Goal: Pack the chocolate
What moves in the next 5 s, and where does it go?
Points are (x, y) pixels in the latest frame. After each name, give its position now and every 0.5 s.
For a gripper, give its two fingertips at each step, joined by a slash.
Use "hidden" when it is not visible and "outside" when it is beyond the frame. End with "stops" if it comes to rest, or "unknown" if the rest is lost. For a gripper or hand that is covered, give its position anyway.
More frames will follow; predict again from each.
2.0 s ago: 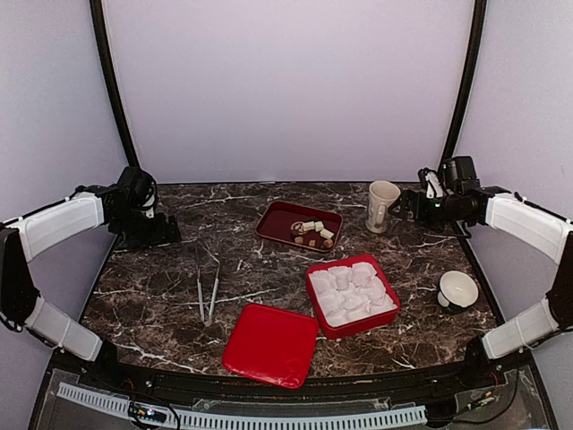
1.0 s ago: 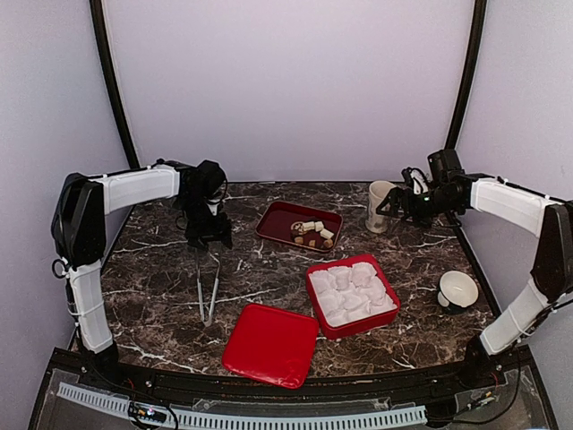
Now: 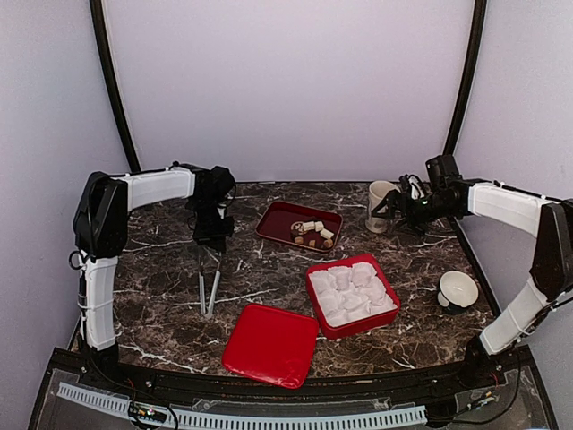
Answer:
metal tongs with white handles: (209, 280) (220, 227) (242, 184) (264, 168) (278, 176) (278, 174) (277, 179) (277, 182) (316, 176) (345, 182) (362, 214)
robot's left gripper: (224, 252)/(224, 252) (224, 183)/(224, 182) (230, 148)/(230, 148) (241, 130)/(241, 129) (250, 141)/(250, 141) (249, 141)/(249, 141) (245, 150)/(245, 149) (244, 155)/(244, 153) (224, 181)/(232, 160) (204, 216)/(222, 198) (204, 230)/(225, 215)
robot's right gripper: (372, 214)/(394, 228) (378, 207)/(400, 224) (339, 182)/(353, 203) (296, 170)/(303, 192) (274, 176)/(277, 194) (274, 180)/(276, 194) (273, 187)/(276, 196) (273, 191)/(276, 199) (313, 180)/(317, 187) (342, 194)/(351, 195) (356, 224)/(366, 222)

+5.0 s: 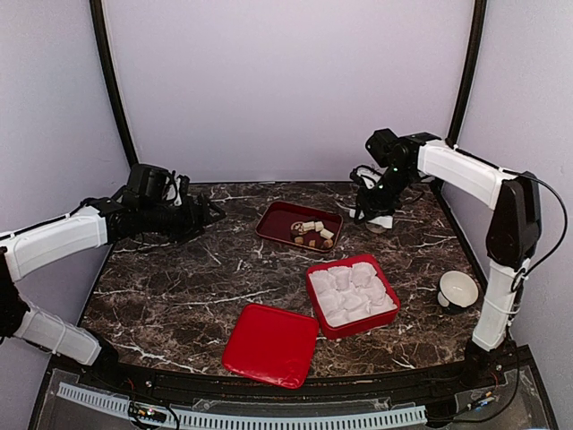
metal tongs with white handles: (363, 213) (351, 230) (345, 233) (345, 233) (358, 214) (388, 230) (396, 271) (388, 278) (387, 274) (370, 243) (354, 229)
white chocolate piece: (327, 234) (327, 234) (325, 232) (325, 231) (334, 211) (357, 221) (367, 263) (361, 273) (360, 278) stops
robot's left gripper: (204, 230)/(224, 215) (205, 234)/(226, 218) (205, 236)/(225, 220) (203, 235)/(223, 219) (201, 237)/(222, 223) (200, 236)/(221, 222) (198, 242)/(219, 229) (192, 241)/(213, 228) stops
robot's right gripper: (356, 223)/(366, 221) (351, 240)/(361, 237) (348, 244)/(358, 240) (348, 244)/(357, 240) (354, 223)/(363, 220) (387, 239)/(397, 237) (392, 278)/(402, 276) (383, 284)/(393, 282) (383, 287)/(396, 284) (368, 240)/(382, 237) (351, 237)/(364, 234)

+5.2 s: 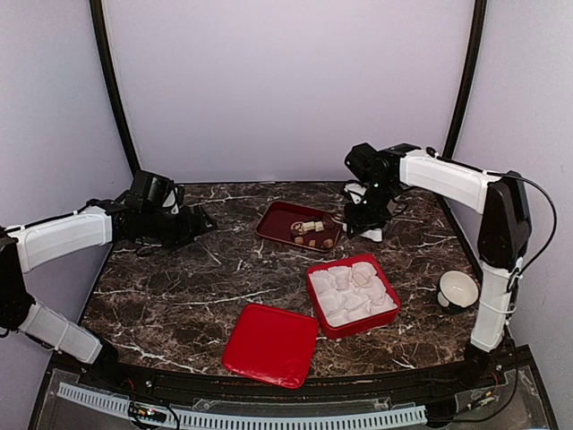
metal tongs with white handles: (349, 228) (339, 229) (338, 231) (341, 234) (343, 232) (350, 221) (381, 245) (378, 279) (371, 280) (367, 263) (351, 227)
white chocolate piece: (319, 226) (319, 226) (320, 226) (321, 227) (322, 225) (326, 215) (350, 235) (349, 271) (343, 278) stops
robot's right gripper: (349, 237)/(361, 234) (340, 239)/(352, 236) (336, 237)/(346, 234) (342, 243)/(354, 240) (343, 243)/(353, 240) (348, 225)/(358, 223) (376, 253)/(386, 250) (375, 291)/(385, 288) (367, 294)/(381, 289) (361, 265)/(375, 262) (348, 234)/(360, 233)

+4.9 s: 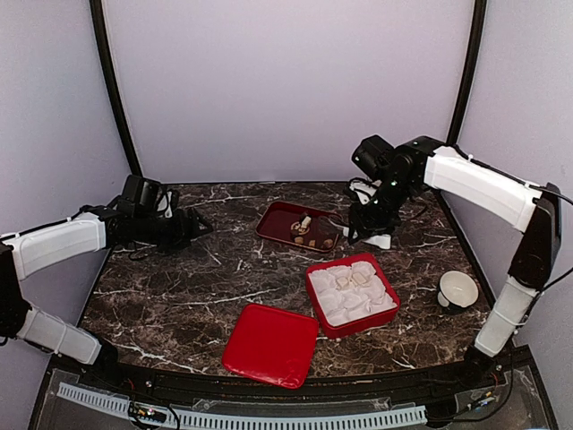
metal tongs with white handles: (355, 234) (344, 227) (337, 230) (328, 224) (324, 224) (323, 225) (333, 226) (346, 226) (364, 248) (360, 277) (356, 289)
white chocolate piece: (306, 221) (306, 221) (306, 221) (306, 221) (305, 222) (306, 223) (315, 222) (324, 219) (330, 237) (326, 266) (327, 281)
robot's right gripper: (350, 242)/(363, 240) (341, 229)/(352, 228) (339, 240)/(352, 239) (327, 229)/(342, 229) (317, 229)/(333, 228) (321, 234)/(334, 233) (331, 237)/(340, 236) (344, 227)/(353, 226) (362, 256)/(371, 255) (359, 288)/(368, 285) (355, 300)/(364, 296)

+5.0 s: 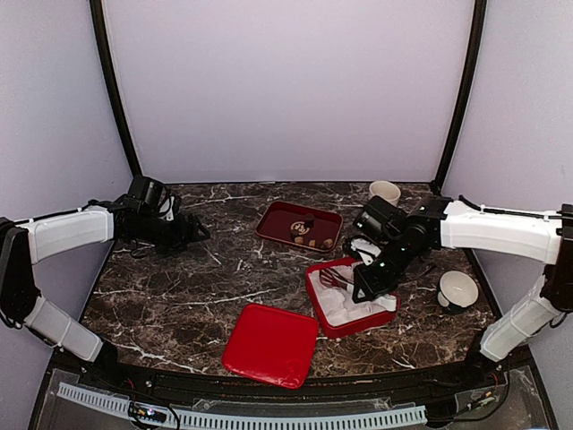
metal tongs with white handles: (356, 289) (358, 281) (355, 238) (348, 229) (334, 229) (329, 226) (325, 227) (332, 227) (357, 222) (392, 241) (405, 276)
dark chocolate piece: (309, 223) (309, 223) (309, 223) (309, 223) (309, 223) (309, 223) (309, 222) (315, 218) (338, 208) (367, 224) (378, 264)
robot's left gripper: (187, 247)/(209, 236) (187, 247)/(209, 236) (187, 247)/(209, 236) (179, 246)/(204, 234) (175, 237)/(201, 227) (176, 236)/(202, 226) (175, 236)/(201, 226) (175, 236)/(201, 227) (175, 234)/(202, 226) (182, 237)/(207, 229) (184, 237)/(208, 229)
robot's right gripper: (355, 300)/(364, 296) (351, 292)/(363, 287) (347, 244)/(360, 241) (346, 237)/(359, 235) (334, 236)/(347, 234) (327, 232)/(340, 230) (325, 236)/(337, 232) (325, 233)/(335, 230) (346, 221)/(356, 219) (391, 249)/(402, 247) (402, 293)/(413, 290)

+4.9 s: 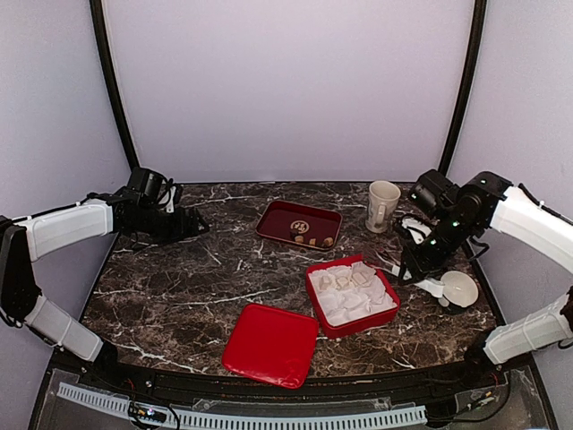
metal tongs with white handles: (406, 274) (404, 281) (402, 288) (400, 290) (395, 267) (360, 236) (332, 228) (320, 232) (319, 233) (319, 230) (327, 218)
dark chocolate piece: (379, 262) (376, 270) (373, 279) (372, 291) stops
dark chocolate piece: (295, 233) (295, 233) (295, 233) (295, 233) (295, 233) (295, 233) (295, 233) (295, 233) (295, 231) (296, 228) (304, 212)
robot's right gripper: (400, 282)/(411, 280) (400, 297)/(411, 294) (401, 298)/(412, 295) (397, 301)/(411, 296) (389, 272)/(403, 269) (355, 242)/(369, 239) (327, 234)/(340, 231) (318, 239)/(330, 236) (318, 241)/(328, 238) (320, 239)/(329, 236) (326, 226)/(334, 223)

